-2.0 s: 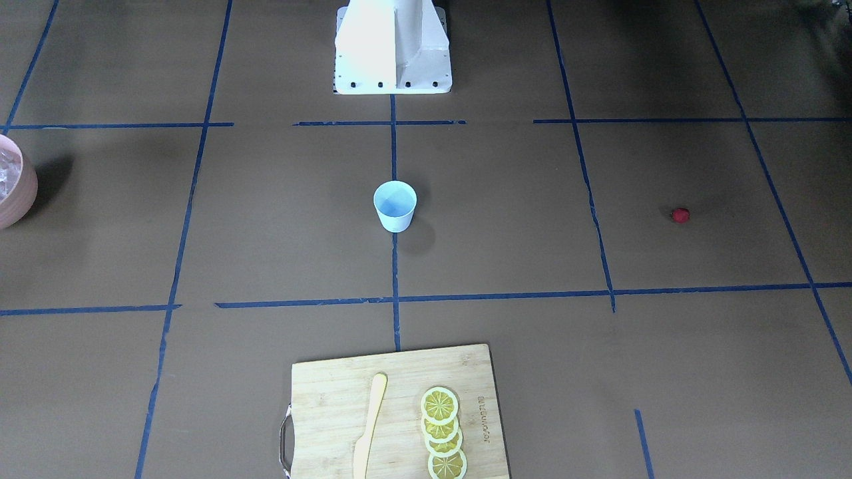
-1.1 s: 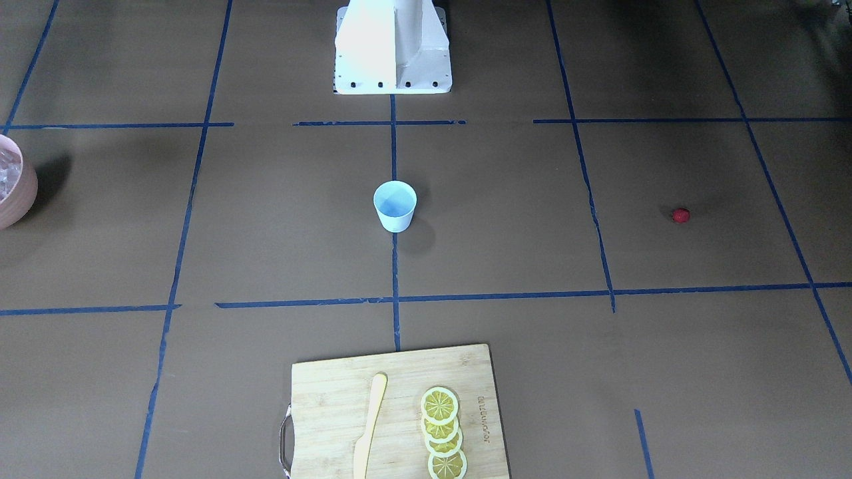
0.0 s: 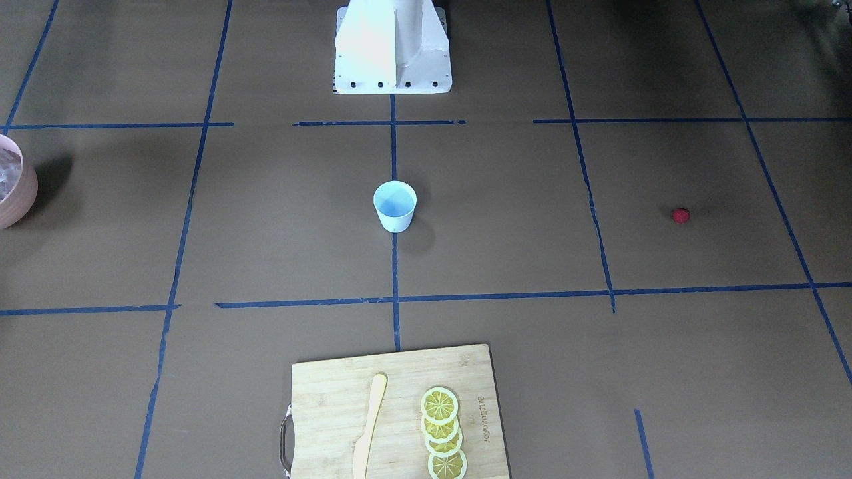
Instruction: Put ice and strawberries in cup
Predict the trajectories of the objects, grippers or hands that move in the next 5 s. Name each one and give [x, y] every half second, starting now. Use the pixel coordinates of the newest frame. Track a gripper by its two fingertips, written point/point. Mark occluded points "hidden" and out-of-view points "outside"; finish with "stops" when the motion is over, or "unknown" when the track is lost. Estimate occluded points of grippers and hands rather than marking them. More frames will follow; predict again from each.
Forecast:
black gripper: outside outside outside outside outside [72, 208]/[94, 203] [186, 210]/[207, 206] [301, 212]/[319, 208] [379, 211]/[396, 208] [382, 204]/[403, 202] [374, 197]/[415, 196]

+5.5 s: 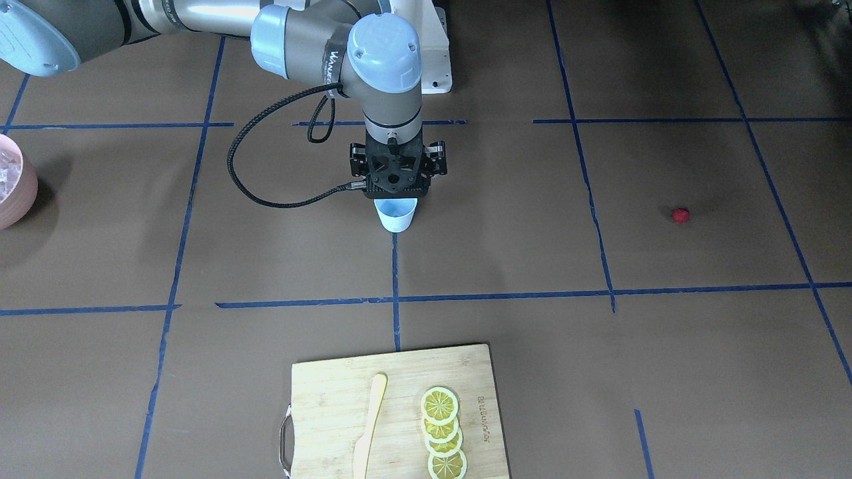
black gripper: [366, 190]/[427, 189] [250, 184]/[316, 181] [134, 179]/[205, 173] outside outside outside outside outside outside outside outside

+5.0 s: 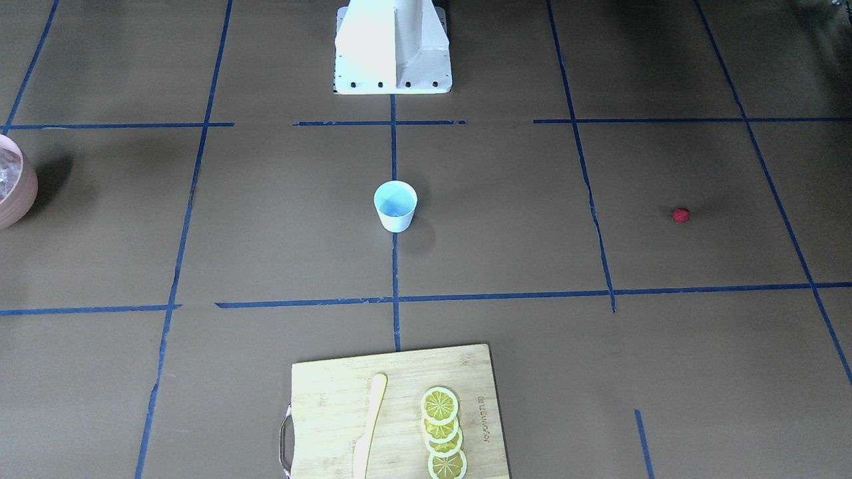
clear ice cube: hidden hidden hidden hidden hidden [67, 204] hidden hidden hidden hidden [397, 209]
black gripper: outside outside outside outside outside [81, 203]/[102, 200] [228, 197]/[247, 194] [327, 194]/[344, 192] [372, 194]/[388, 193] [379, 193]/[405, 192] [375, 192]/[413, 191]

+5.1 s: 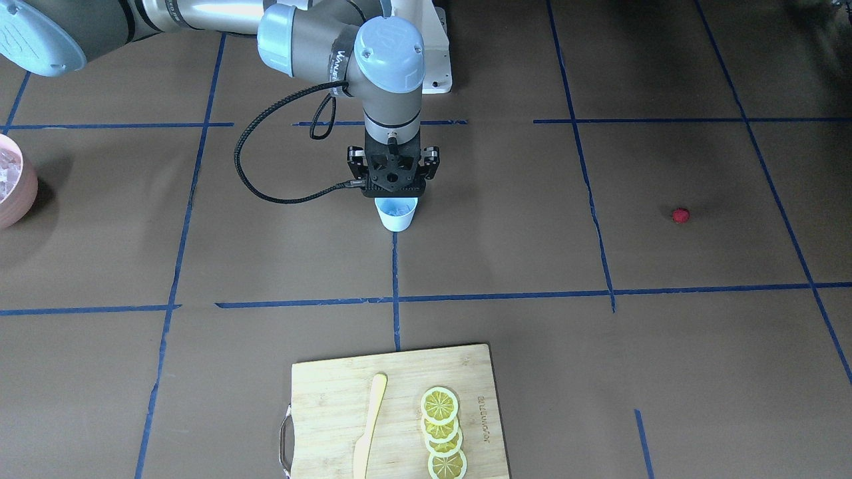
black gripper: [374, 192]/[415, 190] [241, 179]/[296, 174] [108, 166]/[177, 157] outside outside outside outside outside outside outside outside

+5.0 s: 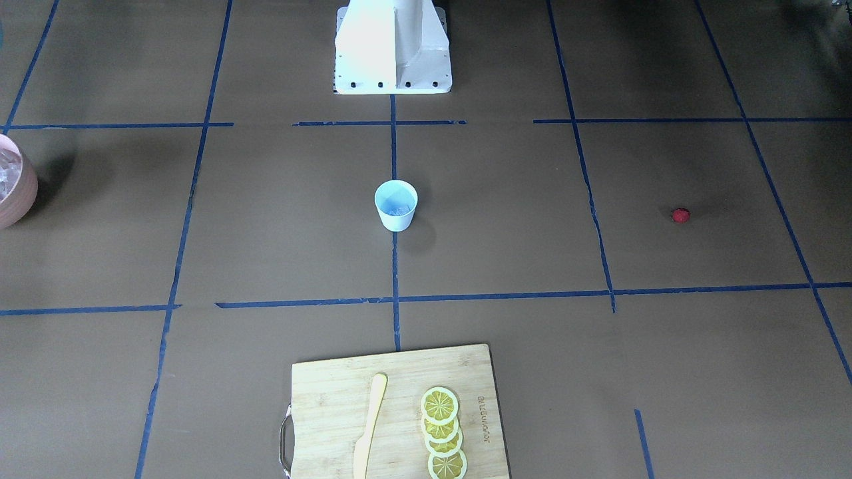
clear ice cube: hidden hidden hidden hidden hidden hidden hidden [130, 181] [187, 182] [278, 182] [369, 183]
black gripper: outside outside outside outside outside outside outside [117, 184]/[136, 180] [174, 183]/[193, 180] [267, 183]/[285, 180] [359, 182]/[376, 181]

